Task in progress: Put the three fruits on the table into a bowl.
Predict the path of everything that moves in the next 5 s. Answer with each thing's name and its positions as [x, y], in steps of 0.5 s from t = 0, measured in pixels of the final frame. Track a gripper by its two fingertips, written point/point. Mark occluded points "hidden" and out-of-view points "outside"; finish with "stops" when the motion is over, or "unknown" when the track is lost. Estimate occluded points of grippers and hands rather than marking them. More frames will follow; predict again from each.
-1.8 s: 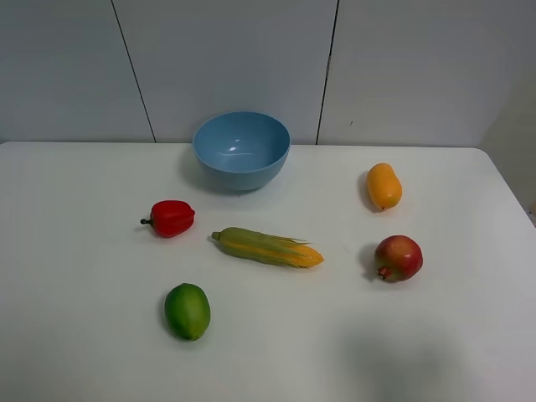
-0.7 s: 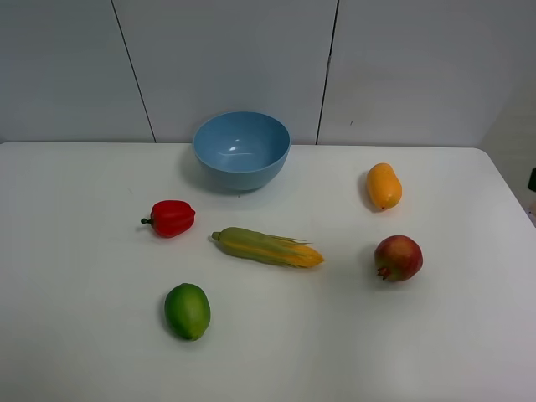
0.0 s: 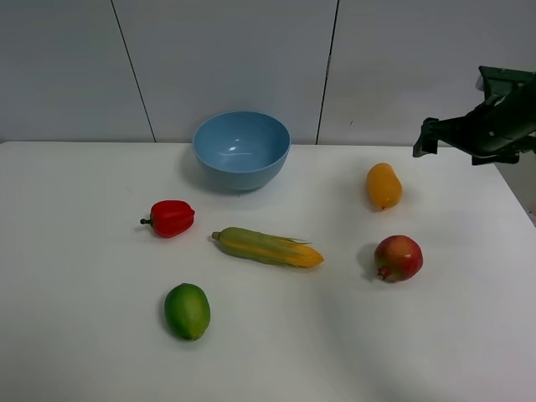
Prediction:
orange mango: [384, 186] [383, 186] [379, 185] [322, 105] [260, 98] [243, 141] [242, 152] stops
black robot gripper: [416, 155]/[475, 162] [367, 174]/[416, 176] [360, 185]/[401, 186] [302, 110]/[343, 111] [240, 104]/[280, 102] [227, 125]/[269, 117] [229, 98]/[280, 84] [259, 95]/[317, 78] [309, 109]/[371, 89] [341, 147]/[404, 129] [373, 215]/[430, 203]

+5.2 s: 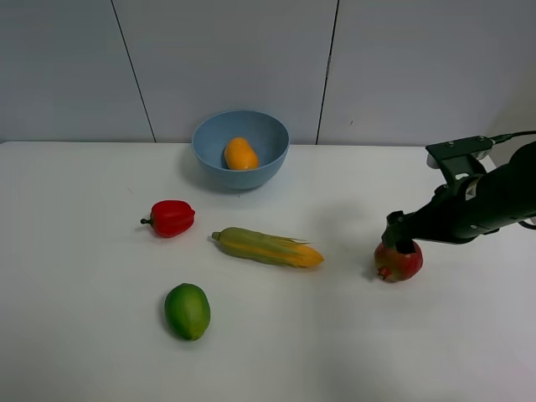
red pomegranate: [398, 258] [398, 258] [398, 258] [400, 256] [391, 173] [300, 135] [250, 136] [245, 160] [240, 166] stops
black robot gripper: [389, 245]/[443, 239] [392, 250]/[447, 246] [375, 259]/[428, 255] [376, 260]/[424, 260] [367, 175]/[416, 177] [279, 139]/[321, 135] [230, 128]/[272, 122] [217, 126]/[265, 117] [178, 144]/[239, 125] [155, 245]/[220, 219] [153, 315]/[214, 288]

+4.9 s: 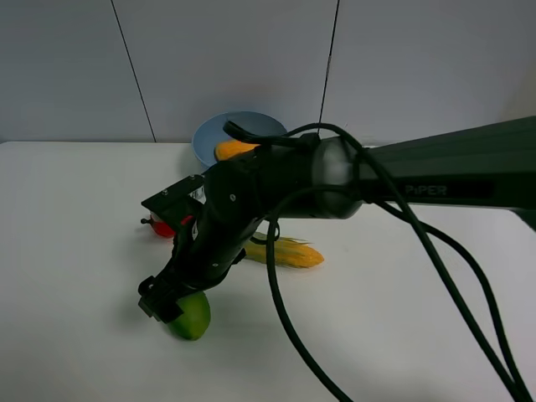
green lime: [187, 312] [187, 312] [187, 312] [188, 310] [176, 289] [183, 181] [241, 130] [269, 141] [271, 146] stops
black robot gripper: [152, 312]/[214, 285] [160, 332]/[214, 306] [145, 322]/[213, 297] [164, 322]/[210, 301] [153, 304]/[199, 280] [160, 190]/[206, 173] [221, 134]/[262, 123] [232, 119]/[275, 110] outside outside outside

